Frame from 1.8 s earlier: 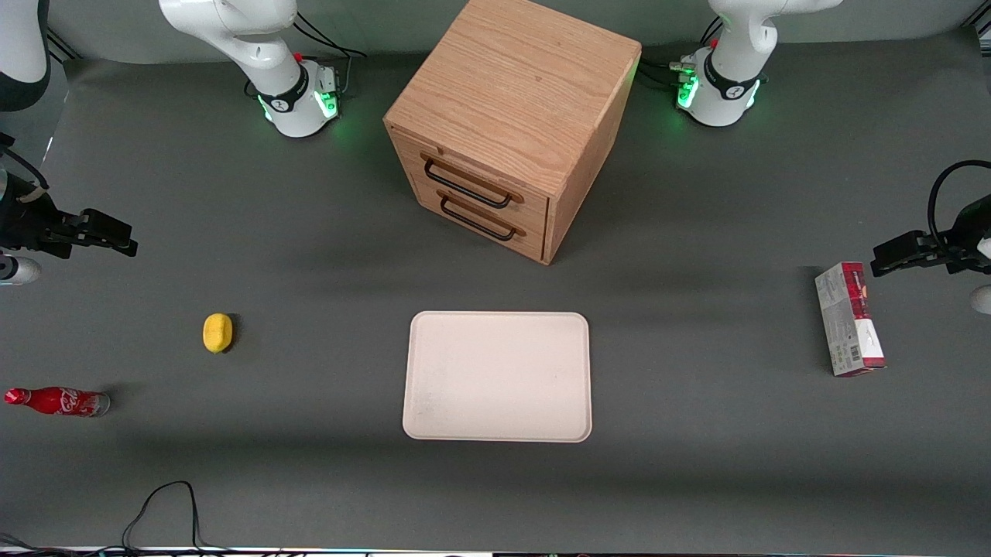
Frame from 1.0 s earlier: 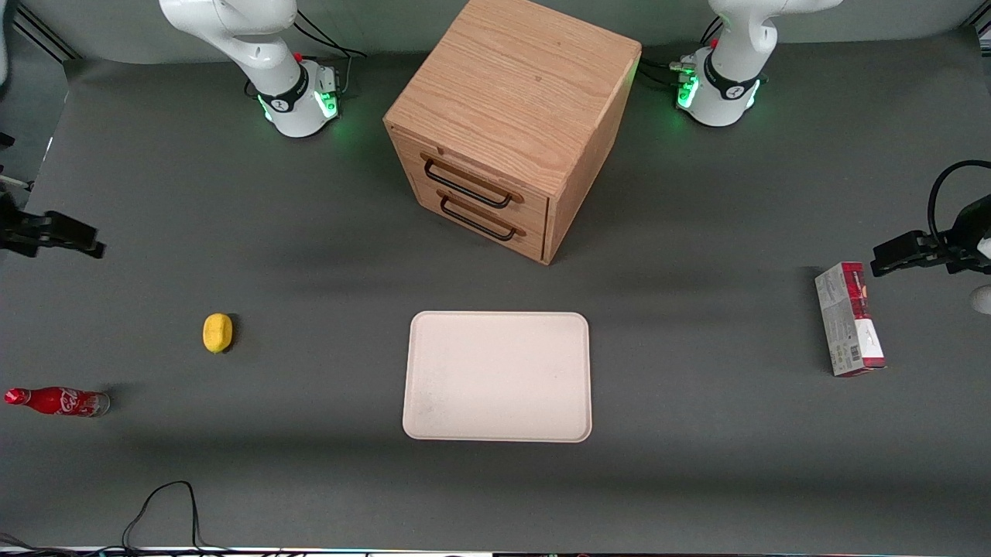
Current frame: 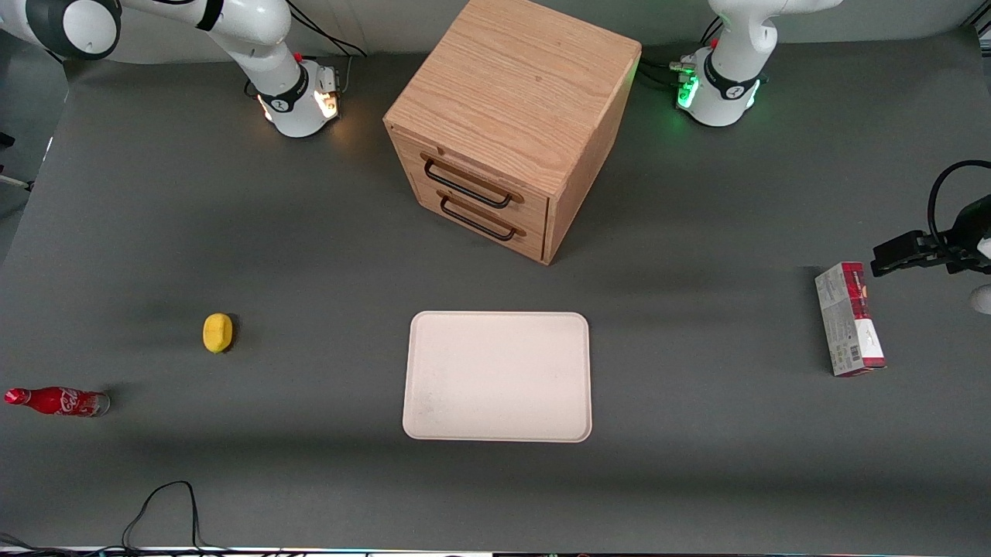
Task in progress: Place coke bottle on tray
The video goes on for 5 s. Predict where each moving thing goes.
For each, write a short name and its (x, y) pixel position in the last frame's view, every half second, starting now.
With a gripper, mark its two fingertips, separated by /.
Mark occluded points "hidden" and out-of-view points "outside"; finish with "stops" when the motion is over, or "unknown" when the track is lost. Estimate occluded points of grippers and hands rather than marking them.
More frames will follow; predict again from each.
gripper: outside outside outside outside outside/(26, 383) outside/(44, 389) outside/(48, 391) (3, 406)/(52, 392) (13, 405)/(50, 394) (26, 403)/(42, 398) (4, 386)/(21, 380)

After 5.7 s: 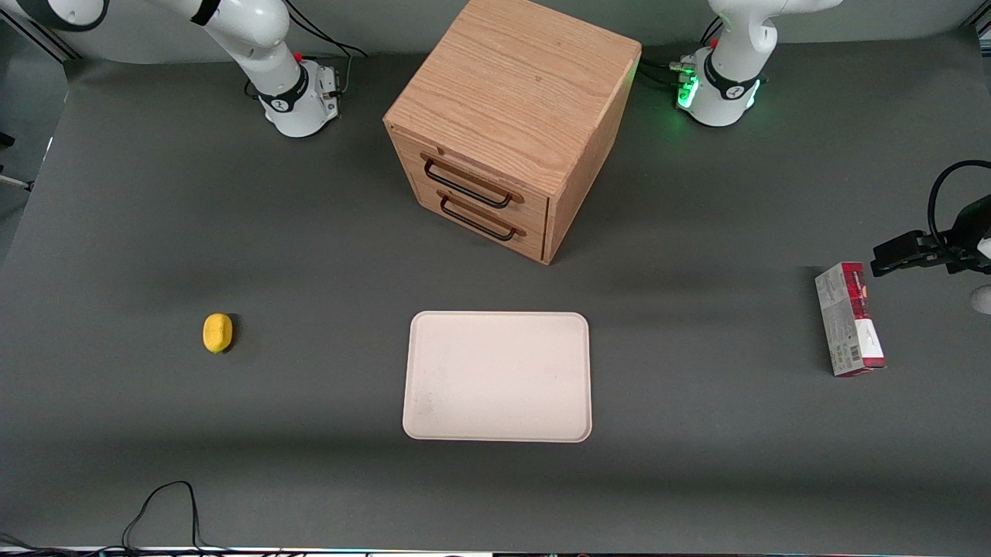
red coke bottle: hidden (7, 280) (196, 263) (331, 272) (388, 331) (417, 379) (420, 387) stops
gripper: outside outside (164, 252)/(189, 248) (316, 251)/(340, 247) (365, 317)/(387, 313) (396, 372)/(415, 369) (407, 383)/(423, 380) (402, 386)/(431, 380) (368, 354)/(423, 344) (296, 250)/(361, 239) (194, 220)/(261, 217)

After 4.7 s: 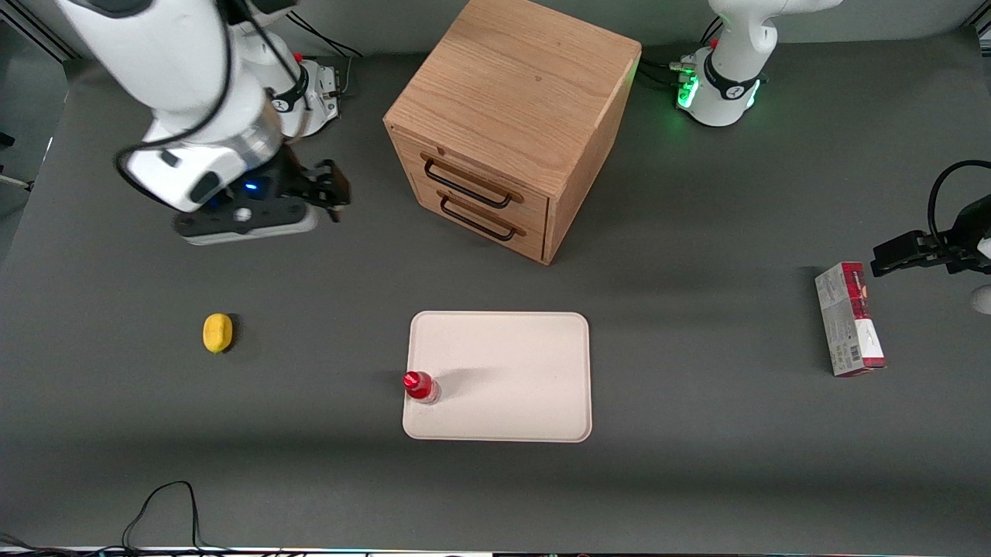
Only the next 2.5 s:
gripper: (264, 226)/(331, 218) (141, 221)/(205, 219) (64, 235)/(125, 233) (68, 253)/(128, 251) stops

